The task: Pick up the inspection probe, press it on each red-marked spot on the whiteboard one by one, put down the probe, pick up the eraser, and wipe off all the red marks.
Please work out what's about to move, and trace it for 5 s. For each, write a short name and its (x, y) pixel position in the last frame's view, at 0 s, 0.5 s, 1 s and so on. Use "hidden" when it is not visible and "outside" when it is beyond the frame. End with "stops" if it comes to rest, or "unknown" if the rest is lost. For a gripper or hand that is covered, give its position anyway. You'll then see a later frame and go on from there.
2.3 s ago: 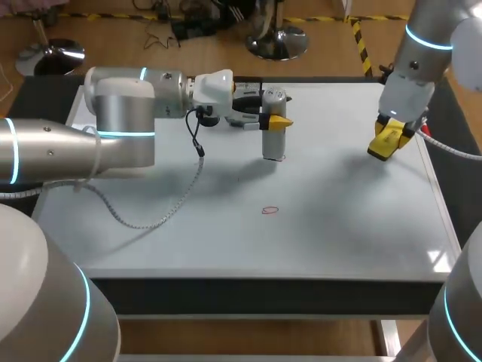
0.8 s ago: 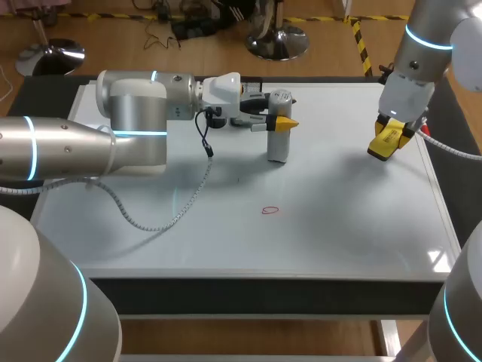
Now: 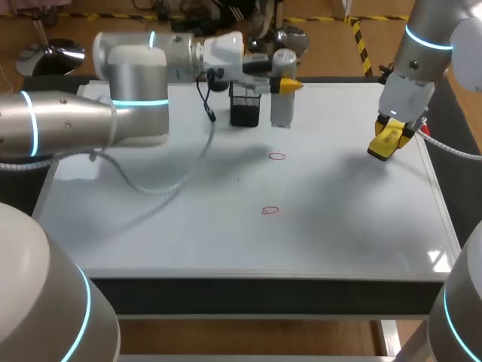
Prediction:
grey inspection probe: (283, 88) (288, 42) (291, 21) (290, 19) (289, 19) (289, 19) (289, 19) (289, 19) hidden hidden hidden
yellow whiteboard eraser: (388, 139) (388, 139) (388, 139) (388, 139) (383, 139) (355, 142) (304, 146) (267, 152) (260, 155) (270, 156) (287, 153)
robot's left gripper: (295, 69) (301, 22) (305, 0) stops
robot's right gripper: (391, 139) (391, 139) (391, 139) (391, 139) (391, 139) (360, 139) (307, 143) (269, 149) (260, 152) (269, 154) (288, 152)

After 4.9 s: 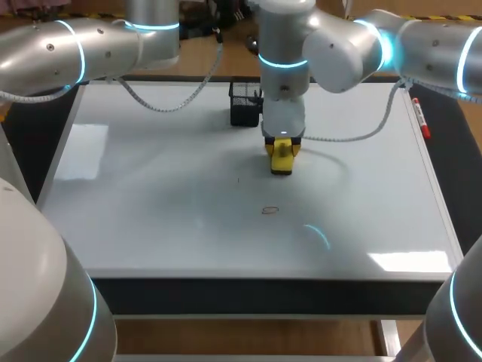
grey inspection probe: hidden hidden (289, 19) (289, 19) (289, 19) (289, 19) (293, 26) (299, 39) (296, 69) (291, 104) (286, 139)
yellow whiteboard eraser: (282, 155) (305, 146) (333, 140) (363, 142) (375, 145) stops
robot's left gripper: outside outside outside outside outside outside (310, 2) (315, 16) (311, 52) (306, 95) (300, 126)
robot's right gripper: (283, 153) (303, 149) (336, 136) (369, 140) (380, 144) stops

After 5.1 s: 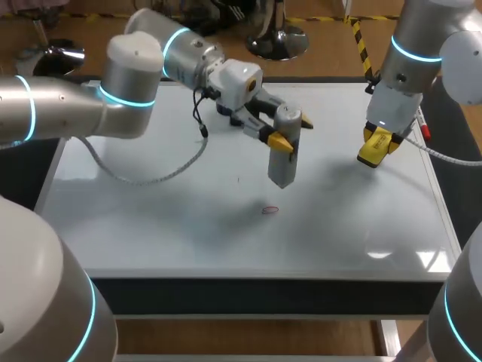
grey inspection probe: (285, 146) (280, 165) (277, 171) (273, 176) (270, 171) (267, 166) (252, 146) (226, 121) (199, 104) (178, 98) (171, 96)
robot's left gripper: (300, 133) (294, 154) (289, 162) (287, 165) (286, 166) (285, 163) (267, 135) (235, 105) (206, 89) (185, 83) (178, 81)

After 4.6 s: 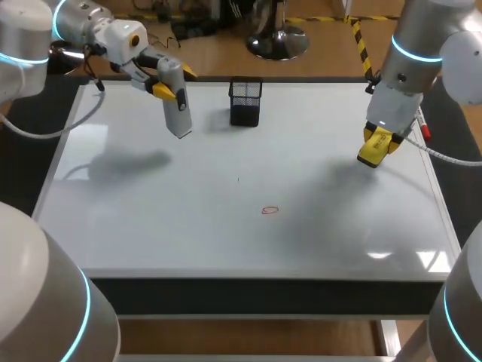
yellow whiteboard eraser: (377, 146) (377, 146) (377, 146) (359, 155) (325, 186) (296, 196) (268, 206) (265, 209) (279, 207) (293, 204) (274, 204)
robot's right gripper: (381, 144) (381, 144) (381, 144) (362, 153) (327, 183) (290, 201) (260, 206) (259, 209) (274, 207) (294, 202) (276, 188)

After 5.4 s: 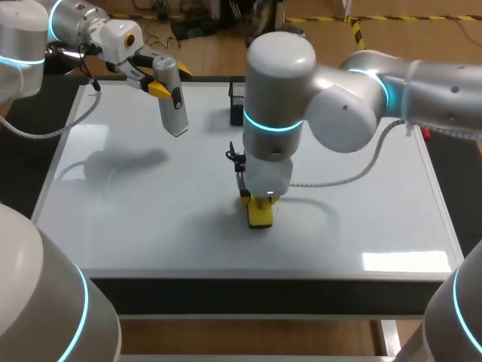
yellow whiteboard eraser: (259, 204) (266, 206) (288, 204) (297, 186) (307, 173) (308, 168) (310, 141) (306, 124) (302, 118) (298, 113) (298, 114)
robot's right gripper: (260, 201) (266, 204) (289, 201) (297, 186) (308, 170) (308, 169) (311, 139) (306, 121) (301, 111) stops

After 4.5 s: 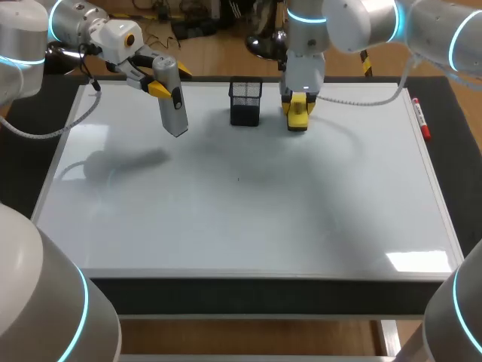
grey inspection probe: (170, 96) (170, 96) (170, 96) (170, 96) (170, 96) (170, 96) (176, 90) (203, 63) (214, 43) (230, 42) (240, 44)
robot's left gripper: (178, 81) (178, 81) (178, 81) (178, 81) (178, 81) (178, 81) (183, 81) (212, 47) (226, 26) (242, 26) (253, 26)
robot's right gripper: (298, 110) (299, 112) (309, 106) (335, 94) (356, 80) (361, 81) stops

